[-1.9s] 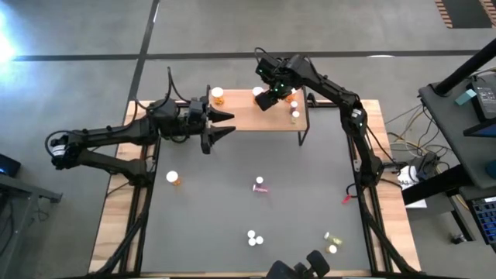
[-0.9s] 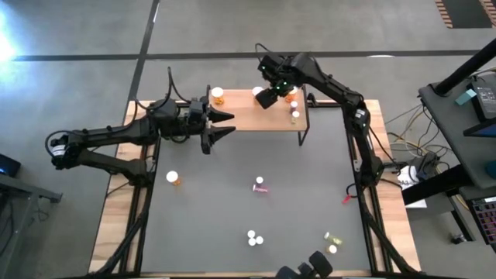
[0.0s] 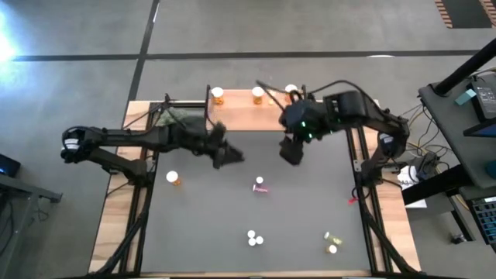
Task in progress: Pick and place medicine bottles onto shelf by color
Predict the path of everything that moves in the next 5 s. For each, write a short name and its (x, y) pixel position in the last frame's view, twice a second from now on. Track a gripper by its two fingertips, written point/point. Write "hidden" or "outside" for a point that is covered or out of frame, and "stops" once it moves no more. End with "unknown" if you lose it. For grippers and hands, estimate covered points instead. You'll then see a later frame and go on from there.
robot's left gripper: (243, 153)/(244, 158) (190, 181)/(199, 185) (169, 178)/(177, 183) (167, 177)/(175, 182) (165, 174)/(174, 179) (170, 171)/(179, 175) (173, 171)/(181, 176) (179, 172)/(187, 177) (180, 172)/(188, 177) (179, 164)/(192, 171) (183, 166)/(194, 173)
robot's right gripper: (280, 144)/(284, 134) (283, 163)/(284, 151) (282, 162)/(284, 151) (282, 162)/(284, 151) (282, 162)/(284, 151) (282, 162)/(284, 151) (282, 159)/(284, 148) stops

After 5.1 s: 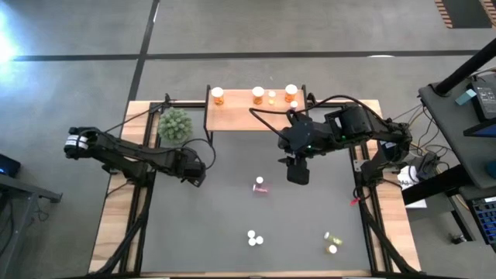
large orange pill bottle: hidden hidden (212, 143) (216, 128) (216, 120) (216, 114) (216, 110) stops
robot's left gripper: (184, 167)/(193, 172) (193, 166)/(200, 171) (206, 148)/(213, 153) (213, 126)/(219, 133) (215, 117)/(220, 125) (214, 111)/(218, 119) (213, 107)/(218, 114) (213, 106)/(219, 114) (213, 99)/(221, 107) (224, 104)/(230, 114) (249, 139)/(254, 151)

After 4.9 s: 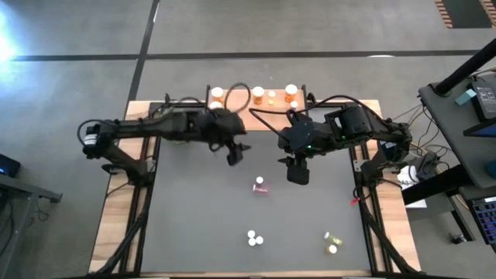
small white-capped purple bottle: (260, 181) (260, 181) (260, 181) (260, 180) (261, 178) (261, 172) (255, 150) (249, 127) (239, 118) (227, 118) (223, 117)
robot's left gripper: (245, 133)/(249, 145) (259, 158)/(262, 169) (262, 171)/(263, 183) (261, 175)/(262, 186) (261, 178)/(261, 183) (267, 169)/(268, 175) (271, 140)/(274, 145) (255, 117)/(259, 121) (237, 113)/(241, 116) (223, 114)/(228, 116) (221, 114)/(226, 116)

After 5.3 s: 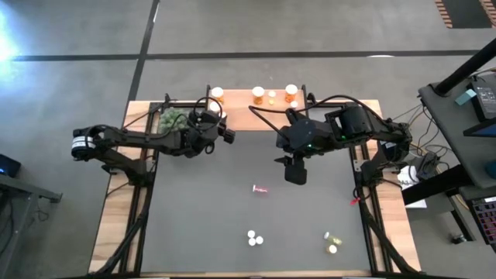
robot's left gripper: (221, 114)/(226, 116) (221, 115)/(227, 118) (220, 115)/(228, 119) (218, 112)/(226, 116) (228, 121)/(233, 129) (240, 164)/(240, 173) (245, 180)/(242, 190) (246, 182)/(242, 192) (244, 193)/(238, 202) (245, 193)/(239, 202) (242, 204)/(236, 213)

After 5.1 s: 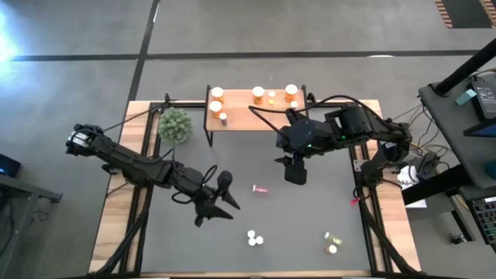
robot's left gripper: (240, 209)/(234, 217) (243, 215)/(237, 223) (253, 227)/(246, 234) (255, 230)/(248, 237) (254, 228)/(245, 238) (256, 230)/(247, 239) stops

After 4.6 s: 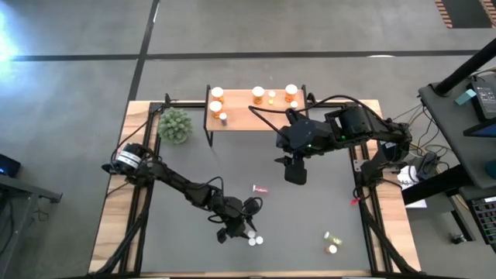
small white-capped bottle: (251, 234) (251, 234) (256, 230) (265, 206) (264, 159) (250, 116) (238, 97) (235, 95) stops
robot's left gripper: (256, 232)/(249, 238) (256, 233)/(250, 238) (256, 233)/(252, 237) (271, 210)/(268, 215) (269, 153)/(269, 159) (252, 109)/(254, 114) (238, 91)/(240, 96) (236, 89)/(238, 94) stops

